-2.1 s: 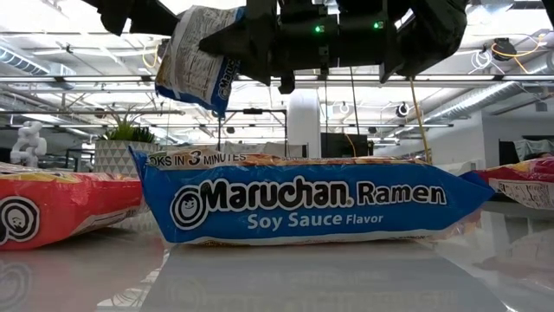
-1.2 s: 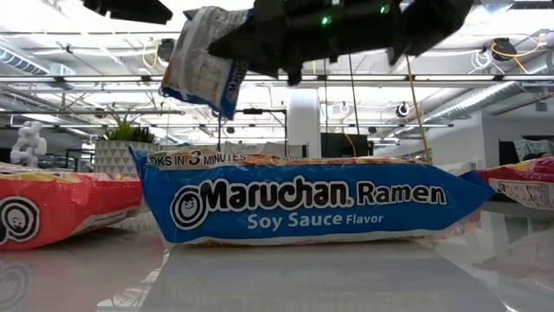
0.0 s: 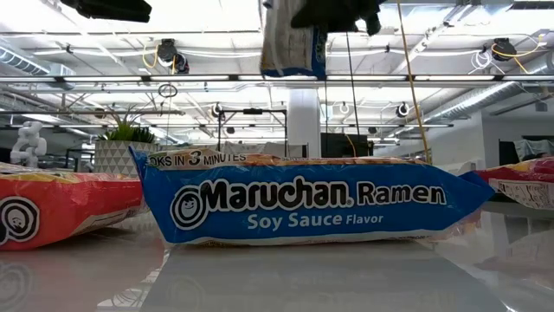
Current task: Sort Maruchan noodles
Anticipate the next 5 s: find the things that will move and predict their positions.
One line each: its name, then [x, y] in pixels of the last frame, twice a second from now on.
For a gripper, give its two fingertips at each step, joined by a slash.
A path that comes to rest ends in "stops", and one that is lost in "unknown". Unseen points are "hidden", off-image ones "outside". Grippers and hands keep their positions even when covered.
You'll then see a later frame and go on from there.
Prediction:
blue ramen packet: [294, 34] [334, 63] [383, 82] [396, 103] [394, 118] [395, 133] [395, 141] [396, 146] [397, 150] hidden hidden
robot's left gripper: [152, 18]/[152, 11] [151, 22]/[152, 15] [155, 32]/[157, 26] [162, 46]/[163, 46] [166, 49]/[170, 49] [172, 41]/[174, 39] stops
robot's right gripper: [297, 21]/[304, 28] [333, 55]/[343, 54] [381, 71]/[392, 71] [395, 89]/[406, 90] [391, 103]/[402, 104] [389, 120]/[400, 120] [390, 126]/[400, 127] [395, 134]/[406, 134] [395, 143]/[405, 143] [392, 153]/[406, 153] [378, 146]/[395, 146]

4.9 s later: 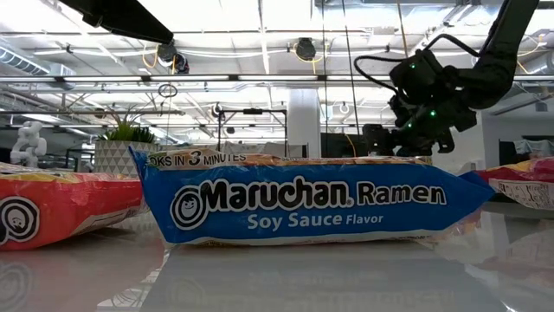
robot's left gripper: [172, 41]/[174, 39] [173, 42]/[174, 38] [173, 41]/[174, 38] [173, 41]/[174, 38] [173, 44]/[175, 38] [179, 43]/[184, 48] [205, 89]/[201, 90] [220, 91]/[217, 87] stops
robot's right gripper: [379, 149]/[397, 149] [367, 114]/[383, 117] [355, 66]/[366, 77] [353, 45]/[361, 58] [348, 7]/[354, 23] [348, 2]/[355, 17] outside/[348, 13] [303, 28]/[312, 42] [307, 53]/[314, 65] [311, 123]/[312, 121] [310, 141]/[311, 139]

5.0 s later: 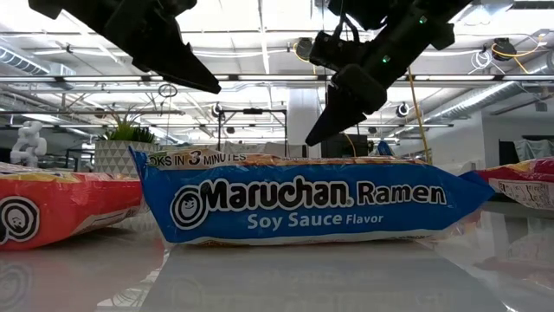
robot's left gripper: [221, 91]/[218, 86] [221, 92]/[217, 87] [219, 94]/[215, 90] [219, 94]/[215, 90] [219, 95]/[215, 90] [219, 95]/[215, 90] [213, 103]/[208, 100] stops
robot's right gripper: [310, 141]/[311, 139] [297, 174]/[295, 170] [302, 182]/[299, 173] [305, 185]/[301, 179] [310, 184]/[308, 178] [309, 184]/[309, 183] [342, 177]/[342, 177] [339, 170]/[335, 164] [354, 180]/[351, 172] [365, 202]/[363, 197] [352, 199]/[352, 195]

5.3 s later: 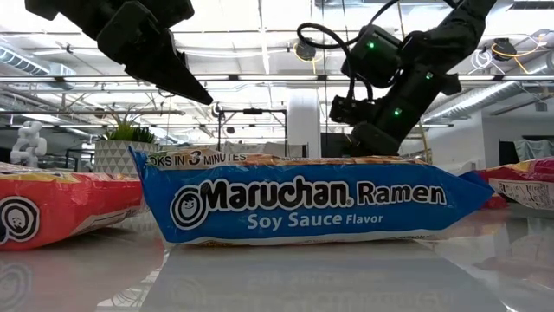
blue ramen packet: hidden hidden hidden [289, 146] [291, 149] [291, 149] [291, 149] [292, 148] [291, 130] [270, 66] [234, 12]
robot's left gripper: [213, 103]/[208, 100] [213, 103]/[208, 100] [214, 101]/[208, 102] [215, 103]/[207, 107] [234, 149]/[235, 169] [255, 149]/[274, 165] [269, 147]/[282, 162] [273, 152]/[277, 156] [273, 148]/[276, 152] [252, 47]/[255, 44] outside
robot's right gripper: [338, 190]/[341, 188] [341, 191]/[341, 191] [315, 133]/[315, 133] [316, 110]/[316, 110] [316, 112]/[316, 112] [316, 112]/[316, 112] [316, 110]/[316, 110] [316, 110]/[316, 110] [315, 90]/[317, 94] [331, 37]/[332, 47] [334, 1]/[333, 16]

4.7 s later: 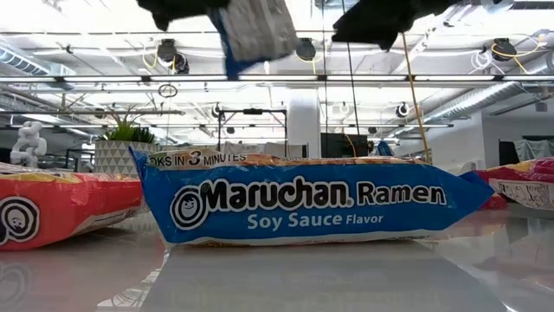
blue ramen packet: [253, 24] [218, 2] [140, 158] [134, 211] [134, 211] [134, 211] [134, 211] [146, 209] [165, 207] stops
robot's left gripper: [228, 6]/[229, 1] outside outside [174, 31]/[173, 29] [129, 117]/[122, 112] [106, 166]/[101, 166] [38, 178]/[36, 185] [64, 203]/[57, 210] [155, 175]/[153, 178] [104, 185]/[101, 189] [110, 166]/[108, 167]
robot's right gripper: [335, 23]/[334, 35] outside outside outside outside outside outside outside outside outside outside

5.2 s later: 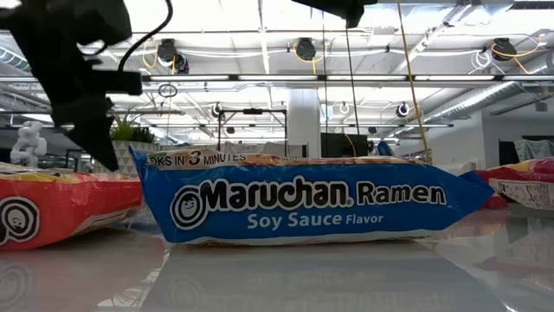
blue ramen packet: [169, 206] [169, 206] [169, 206] [169, 206] [169, 206] [169, 206] [176, 205] [179, 203] [192, 188] [206, 116] [212, 62]
robot's left gripper: [115, 169]/[116, 172] [107, 202]/[106, 208] [122, 189]/[129, 195] [110, 206]/[116, 205] [120, 197]/[123, 193] [128, 196]/[137, 191] [148, 207]/[159, 205] [156, 203]/[156, 203] [173, 174]/[173, 174] [173, 106]/[173, 106] [173, 61]/[173, 61]

